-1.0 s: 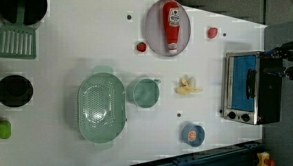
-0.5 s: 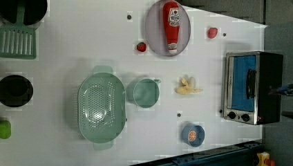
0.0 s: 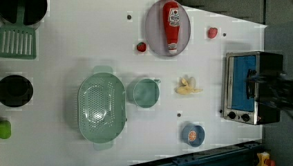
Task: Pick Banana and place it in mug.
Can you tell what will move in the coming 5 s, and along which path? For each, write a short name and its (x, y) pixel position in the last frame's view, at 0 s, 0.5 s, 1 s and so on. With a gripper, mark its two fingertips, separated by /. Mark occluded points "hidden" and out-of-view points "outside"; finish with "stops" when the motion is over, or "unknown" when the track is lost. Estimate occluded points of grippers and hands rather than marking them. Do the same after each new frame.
peeled toy banana: (188, 86) (188, 86) (187, 87) (186, 87) (201, 85) (225, 83) (246, 80) (209, 87) (182, 95) (157, 102) (147, 97)
robot gripper: (246, 80)/(255, 100) (197, 96)/(209, 107) (189, 92)/(198, 100) (181, 89)/(186, 93) (192, 86)/(197, 88) (215, 82)/(220, 84) (237, 80)/(241, 82) (198, 90)/(202, 93) (173, 97)/(177, 99) (150, 103)/(154, 105) (144, 98)/(148, 100)

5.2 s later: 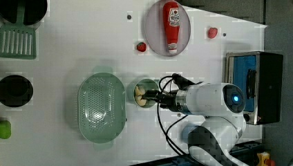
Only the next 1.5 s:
robot gripper: (141, 96)/(146, 98) (169, 86)/(187, 96) (233, 76)/(244, 96) outside

